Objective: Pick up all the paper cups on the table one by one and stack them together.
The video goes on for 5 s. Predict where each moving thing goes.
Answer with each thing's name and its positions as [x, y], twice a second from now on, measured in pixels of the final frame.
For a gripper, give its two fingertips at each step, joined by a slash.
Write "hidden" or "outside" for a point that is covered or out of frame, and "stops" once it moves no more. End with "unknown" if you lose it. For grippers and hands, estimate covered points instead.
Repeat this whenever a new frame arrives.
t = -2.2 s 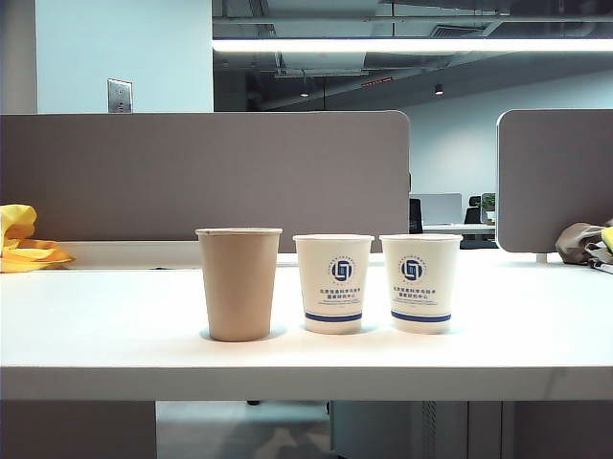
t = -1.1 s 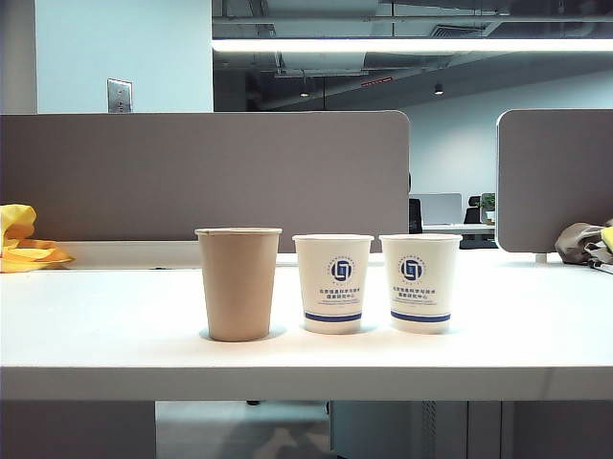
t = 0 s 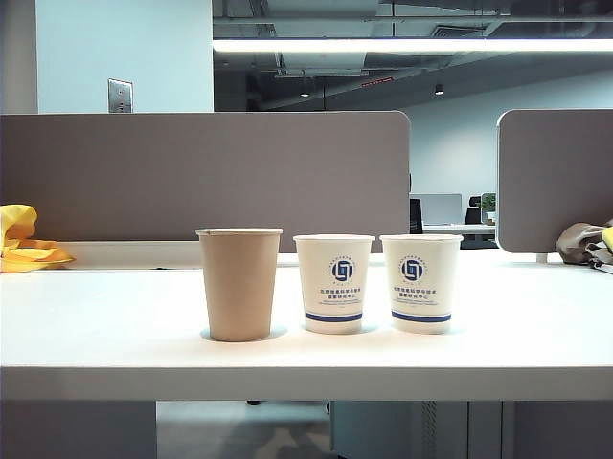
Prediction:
white paper cup with blue logo: [420, 283] [420, 283] [420, 283] [420, 283] [420, 283] [420, 283] [427, 281] [426, 246] [353, 176] [263, 146] [247, 212]
robot's left gripper: outside outside [119, 23]/[121, 21] [145, 97]/[151, 93] [140, 100]/[150, 93] [136, 100]/[147, 93] [136, 101]/[146, 94] [132, 104]/[143, 97] [132, 104]/[143, 97] [130, 105]/[141, 98] [126, 108]/[137, 101]
robot's right gripper: outside outside [481, 49]/[482, 50] [448, 127]/[465, 134] [453, 194]/[477, 202] [448, 236]/[475, 245] [454, 248]/[460, 250] [454, 238]/[456, 238] [417, 116]/[418, 117] [289, 123]/[291, 124] [276, 170]/[277, 171]

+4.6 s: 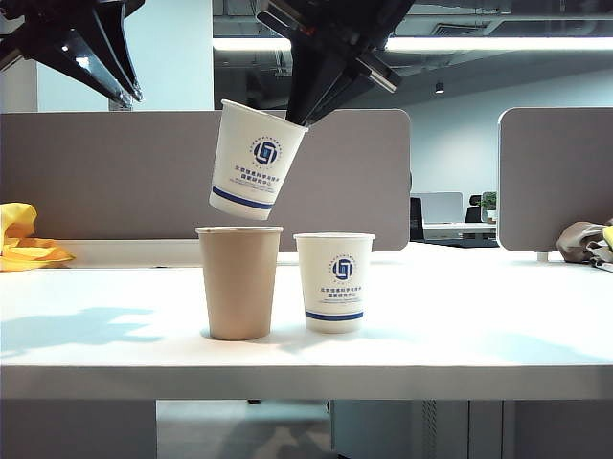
white paper cup with blue logo: [254, 161] [246, 228] [240, 269] stops
white paper cup with blue logo: [333, 283] [333, 283] [333, 283] [333, 283] [334, 282] [336, 270] [317, 206] [275, 135] [255, 170] [248, 225] [244, 248]
robot's left gripper: [128, 107]/[139, 100] [126, 108]/[137, 101] [125, 109]/[136, 102] [128, 108]/[139, 100] [117, 118]/[129, 110] stops
robot's right gripper: [284, 132]/[286, 132] [272, 172]/[276, 174] [315, 190]/[344, 197] [351, 198]/[380, 206] [350, 235]/[379, 244] [355, 262]/[357, 263] [341, 158]/[343, 160] [298, 123]/[301, 125] [279, 159]/[282, 161] [274, 200]/[283, 204] [259, 193]/[295, 210]

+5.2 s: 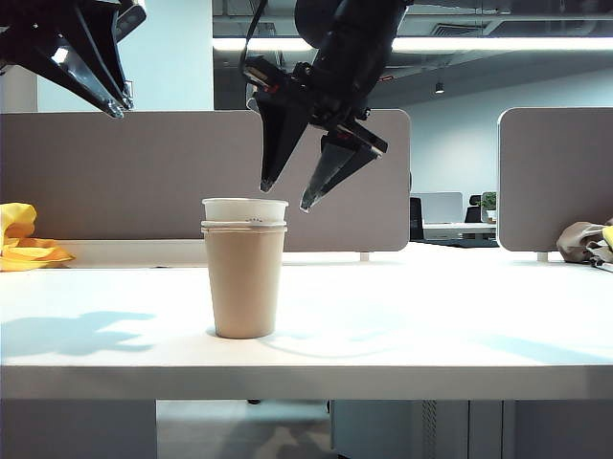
robot's left gripper: [116, 118]/[128, 110] [137, 47]/[147, 39] outside outside outside outside outside outside outside outside outside
robot's right gripper: [258, 190]/[296, 208] [326, 51]/[329, 53] outside outside outside outside outside outside outside outside outside

